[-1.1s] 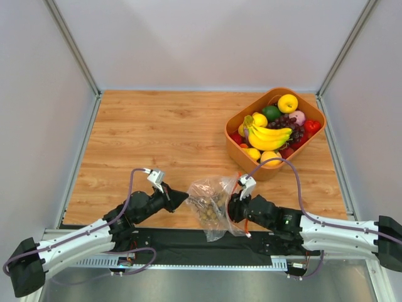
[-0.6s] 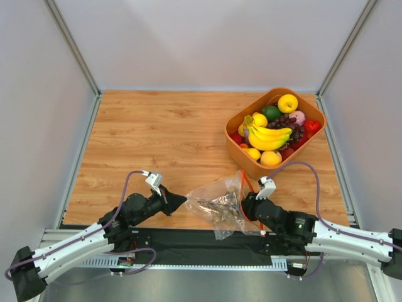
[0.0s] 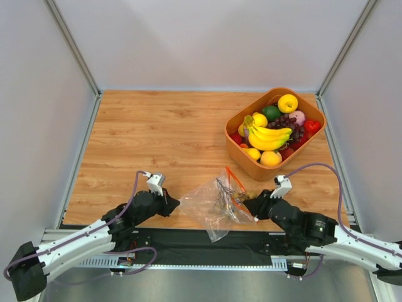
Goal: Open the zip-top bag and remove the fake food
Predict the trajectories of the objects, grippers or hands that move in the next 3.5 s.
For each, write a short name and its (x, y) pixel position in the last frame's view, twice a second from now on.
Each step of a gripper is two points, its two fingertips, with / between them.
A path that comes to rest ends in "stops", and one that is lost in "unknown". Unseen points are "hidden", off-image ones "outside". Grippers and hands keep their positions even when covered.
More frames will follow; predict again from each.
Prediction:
clear zip-top bag: (218, 203) (219, 201) (217, 191) (205, 196) (191, 168) (181, 158) (180, 161) (180, 164)
tan longan bunch: (234, 198) (249, 193) (259, 172) (274, 147) (269, 128) (275, 118) (270, 120) (269, 121)
robot's left gripper: (179, 201)/(179, 201) (177, 198)/(177, 198) (174, 192)/(174, 192) (166, 182)/(166, 182) (156, 163)/(156, 163) (146, 151)/(146, 151) (139, 151)/(144, 150) (125, 150)/(143, 146)
robot's right gripper: (245, 202)/(249, 202) (257, 190)/(261, 190) (271, 176)/(275, 176) (279, 135)/(284, 134) (278, 111)/(283, 111) (283, 102)/(287, 102) (282, 106)/(294, 109) (284, 109)/(306, 116)

